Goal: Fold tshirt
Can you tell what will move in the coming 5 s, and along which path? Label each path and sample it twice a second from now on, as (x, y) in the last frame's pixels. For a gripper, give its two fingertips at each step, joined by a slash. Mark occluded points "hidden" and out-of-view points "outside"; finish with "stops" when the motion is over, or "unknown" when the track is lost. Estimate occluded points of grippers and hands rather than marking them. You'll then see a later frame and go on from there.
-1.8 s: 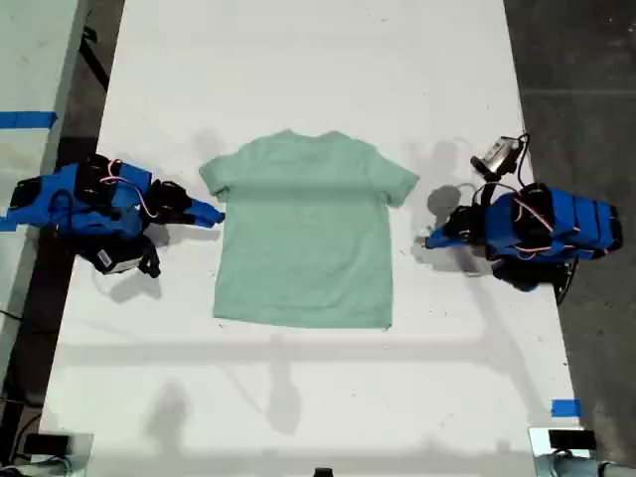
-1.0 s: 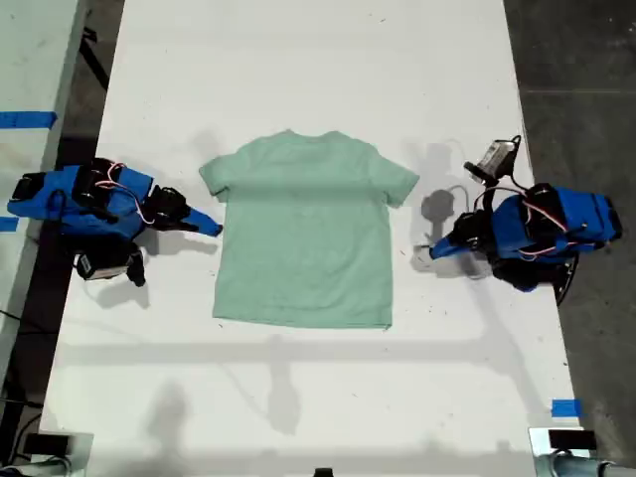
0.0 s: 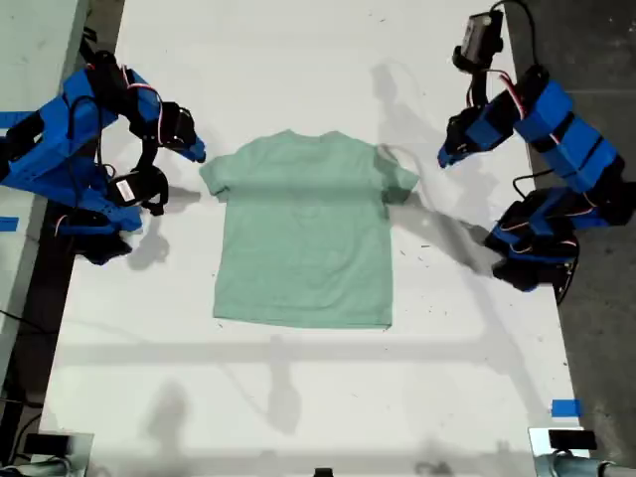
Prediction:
mint green t-shirt: (306, 228) (306, 228) (316, 223) (326, 219) (326, 220) (322, 222) (321, 223) (321, 223) (321, 223) (316, 221) (301, 213)
robot's left gripper: (195, 156)/(196, 156) (195, 160)/(208, 161) (199, 160)/(213, 160) (201, 161)/(216, 161) (201, 161)/(216, 161) (202, 161)/(216, 162) (204, 165)/(225, 165) (207, 163)/(229, 163) (224, 158)/(249, 159) (233, 159)/(239, 159) (216, 147)/(217, 147)
robot's right gripper: (450, 158)/(447, 159) (442, 155)/(412, 161) (427, 170)/(401, 179) (423, 167)/(422, 167) (422, 151)/(421, 151) (354, 164)/(353, 164) (330, 181)/(304, 190) (384, 144)/(364, 150) (384, 152)/(368, 158) (392, 159)/(376, 164) (402, 166)/(386, 172)

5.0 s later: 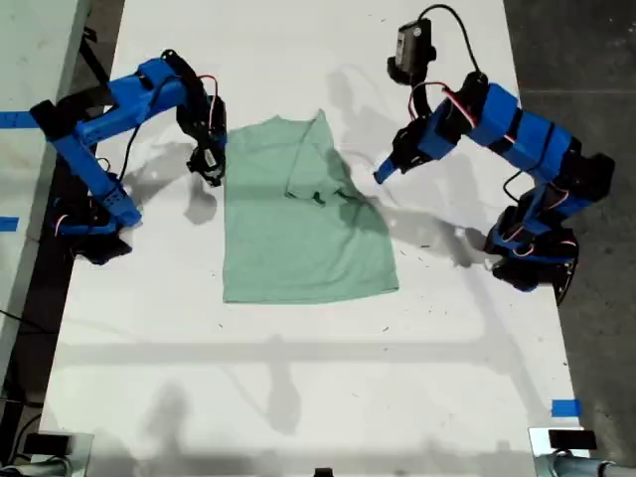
robot's left gripper: (216, 147)/(217, 147) (271, 141)/(272, 141) (287, 165)/(309, 168) (239, 179)/(266, 181) (226, 224)/(252, 229) (225, 226)/(251, 231) (224, 224)/(250, 229) (224, 225)/(249, 230) (224, 225)/(248, 229) (218, 225)/(242, 230) (218, 234)/(242, 240)
robot's right gripper: (402, 166)/(386, 172) (402, 169)/(387, 174) (407, 174)/(391, 179) (409, 201)/(392, 208) (403, 233)/(385, 239) (395, 248)/(380, 253) (393, 249)/(392, 249) (401, 236)/(401, 237) (344, 257)/(344, 257) (341, 258)/(317, 267) (358, 237)/(336, 245)

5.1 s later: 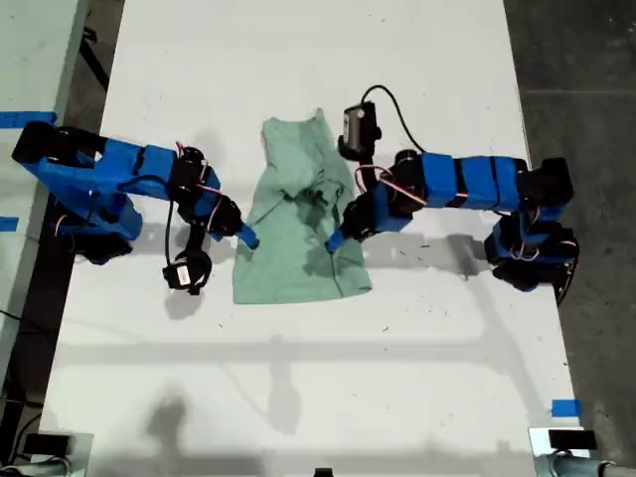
mint green t-shirt: (301, 215) (295, 215) (285, 215) (289, 215) (295, 215) (295, 215) (295, 215) (295, 217) (301, 257) (303, 225) (303, 217)
robot's left gripper: (220, 237)/(244, 243) (230, 250)/(234, 251) (222, 238)/(223, 238) (261, 250)/(268, 252) (251, 238)/(271, 244) (219, 250)/(240, 258) (239, 283)/(259, 290) (251, 303)/(253, 304) (261, 342)/(262, 342) (273, 282)/(274, 282) (281, 231)/(283, 231)
robot's right gripper: (358, 237)/(337, 245) (364, 241)/(343, 249) (367, 243)/(347, 251) (367, 245)/(347, 252) (367, 247)/(347, 254) (356, 257)/(332, 267) (345, 279)/(323, 289) (332, 294)/(330, 295) (350, 319)/(349, 320) (332, 244)/(330, 245) (325, 203)/(323, 204)

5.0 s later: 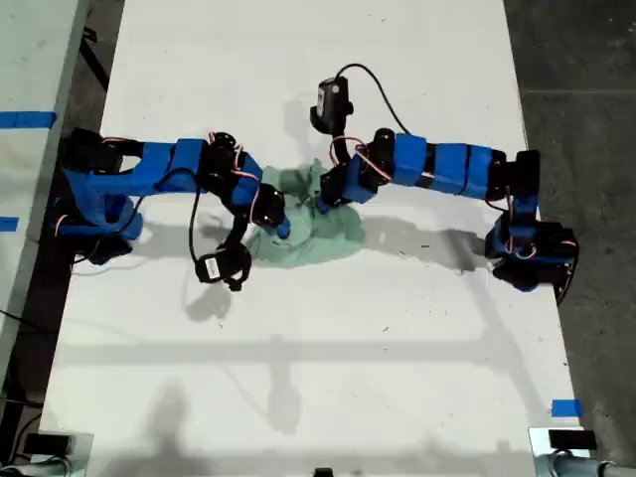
mint green t-shirt: (303, 217) (302, 217) (302, 217) (302, 217) (302, 217) (302, 217) (301, 211) (297, 189) stops
robot's left gripper: (281, 231)/(283, 231) (203, 101)/(225, 86) (210, 170)/(211, 169) (213, 218)/(213, 218) (213, 221)/(214, 221) (213, 221)/(214, 221) (213, 221)/(214, 221) (213, 221)/(214, 221) (213, 231)/(218, 229) (210, 241)/(216, 239) (210, 241)/(216, 239)
robot's right gripper: (325, 203)/(323, 204) (386, 99)/(359, 95) (429, 181)/(418, 181) (427, 225)/(427, 225) (335, 225)/(335, 225) (300, 257)/(300, 257) (297, 211)/(297, 211) (346, 107)/(346, 107) (390, 168)/(390, 168) (398, 210)/(398, 210) (318, 205)/(318, 205)

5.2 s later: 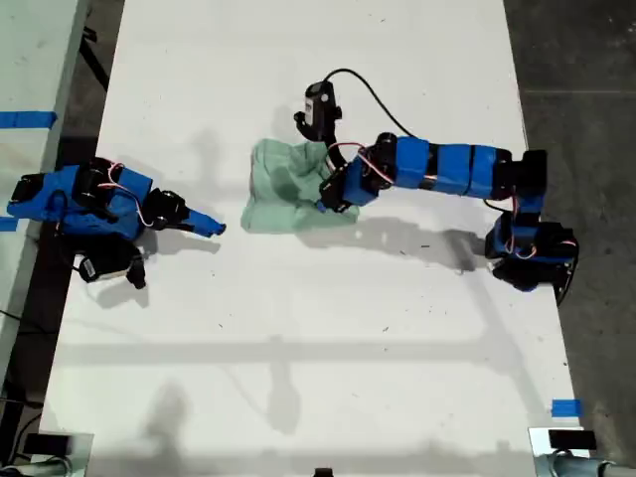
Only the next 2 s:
robot's right gripper: (319, 201)/(319, 201) (298, 155)/(298, 155) (312, 143)/(312, 143) (399, 206)/(399, 206) (434, 256)/(431, 255)

